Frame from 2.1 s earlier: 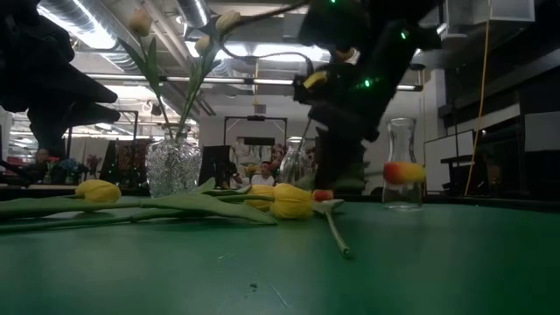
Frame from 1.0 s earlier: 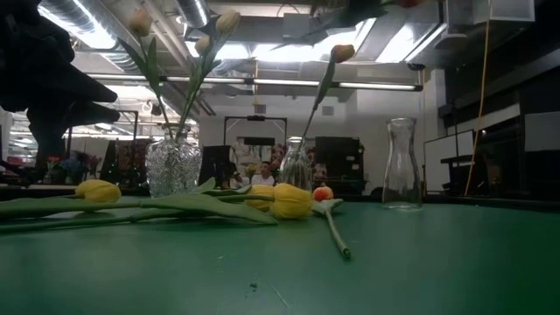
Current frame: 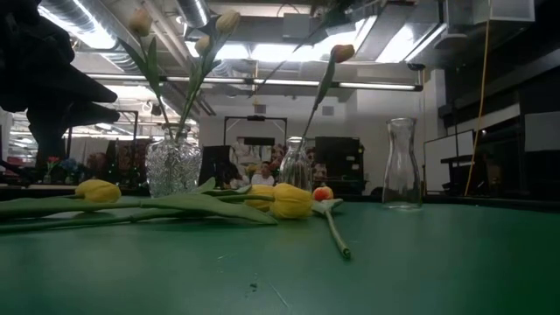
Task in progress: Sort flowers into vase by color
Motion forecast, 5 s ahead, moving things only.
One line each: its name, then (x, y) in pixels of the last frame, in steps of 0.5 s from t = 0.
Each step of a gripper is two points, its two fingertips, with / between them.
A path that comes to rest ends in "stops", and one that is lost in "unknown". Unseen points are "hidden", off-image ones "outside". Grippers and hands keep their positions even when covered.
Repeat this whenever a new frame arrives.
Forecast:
red-orange tulip: (327, 25) (326, 26) (326, 26) (330, 31) (334, 27) (339, 36) (347, 50) (346, 49) (344, 50) (339, 50) (341, 54)
red-orange tulip: (320, 100) (320, 100) (320, 100) (320, 100) (320, 100) (320, 100) (320, 100) (318, 100) (315, 99) (307, 99) (309, 101)
robot's right gripper: (340, 2)/(339, 1) (342, 7)/(341, 6) (342, 7)/(341, 6) (343, 10)/(342, 10) (344, 7)/(342, 6) (345, 13)/(344, 12) (357, 20)/(355, 19) (360, 17)/(359, 16) (360, 16)/(359, 15) (345, 29)/(343, 28) (348, 31)/(347, 30)

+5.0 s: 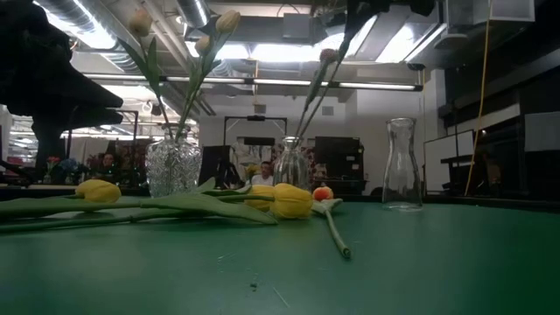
red-orange tulip: (341, 54) (325, 68) (316, 73) (307, 77) (312, 91) stops
robot's left gripper: (124, 117)/(124, 104) (124, 117)/(124, 104) (124, 119)/(124, 106) (124, 119)/(124, 106) (125, 118)/(125, 105) (125, 117)/(126, 104) (125, 117)/(126, 104) (121, 113)/(119, 95) (115, 69)/(103, 45) outside outside
robot's right gripper: (348, 31)/(347, 30) (329, 38)/(327, 37) (313, 57)/(310, 56) (313, 63)/(305, 59) (321, 69)/(299, 58) (312, 30)/(290, 21) outside outside outside outside outside

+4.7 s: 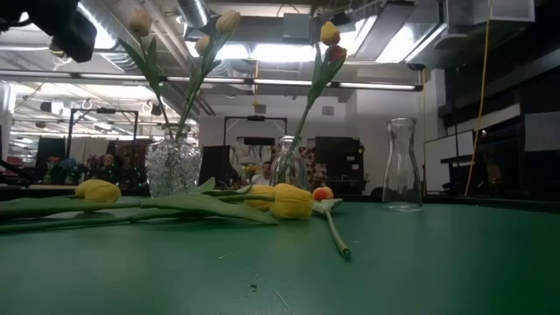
red-and-yellow tulip: (329, 214) (329, 214) (329, 214) (329, 214) (329, 214) (329, 214) (331, 214) (334, 216) (351, 216) (392, 217) (434, 218)
robot's right gripper: outside outside outside (347, 48)/(368, 77) (348, 121)/(376, 142) (316, 165)/(347, 178) (326, 196)/(358, 203) (329, 205)/(362, 211) (340, 214)/(359, 217) (350, 209)/(352, 209) (423, 200)/(423, 200)

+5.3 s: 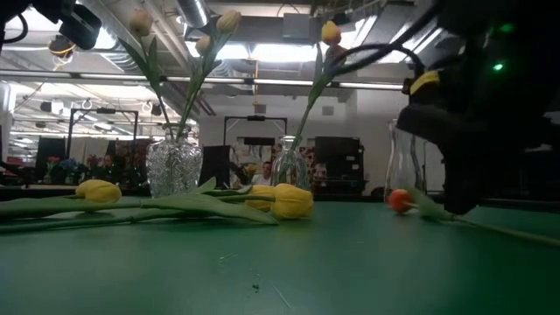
red-and-yellow tulip: (458, 219) (440, 218) (440, 218) (440, 218) (439, 213) (429, 195) (423, 88) (356, 49) (339, 22) hidden hidden
robot's right gripper: (452, 201)/(458, 200) (423, 186)/(456, 186) (410, 190)/(438, 192) (408, 211)/(436, 211) (428, 211)/(430, 211) (410, 185)/(411, 185) (375, 75)/(376, 76) (333, 15)/(334, 15) outside outside outside

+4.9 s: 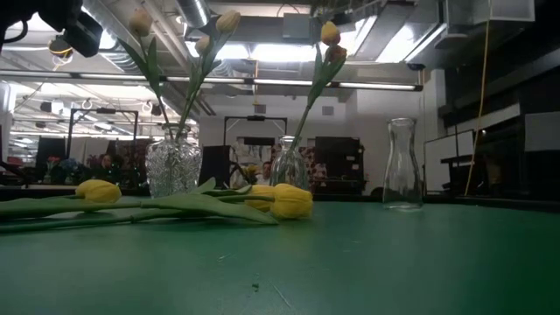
red-and-yellow tulip: hidden hidden hidden (303, 9) (290, 27) (287, 43) (281, 66) (276, 87) (279, 96) (285, 97) (285, 97)
robot's left gripper: outside outside outside outside outside outside outside outside (115, 3)/outside outside (109, 85)/(100, 58)
robot's right gripper: outside outside outside outside outside (280, 3)/(281, 4) (274, 24)/(280, 31) (271, 34)/(281, 42) (275, 17)/(285, 26) outside/(288, 5) outside/(298, 0)

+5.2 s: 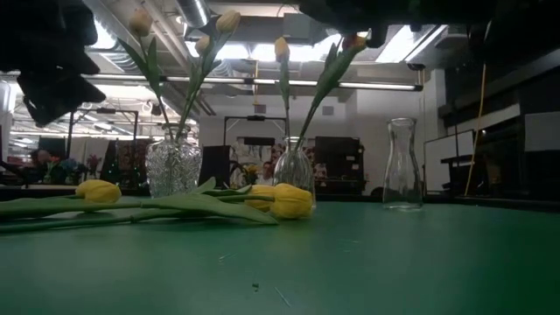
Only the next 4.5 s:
yellow tulip: (44, 203) (44, 203) (48, 203) (53, 204) (51, 205) (73, 171) (112, 114) (153, 60) (213, 37) (257, 24)
robot's left gripper: (106, 99)/(100, 76) (41, 177)/(46, 165) (21, 212)/(30, 204) (52, 186)/(59, 180) (49, 216)/(57, 213) (63, 202)/(63, 201) (135, 119)/(136, 119) outside outside outside
robot's right gripper: outside outside/(314, 3) outside/(315, 5) outside/(315, 11) (301, 3)/(314, 15) outside/(318, 9) outside outside outside outside

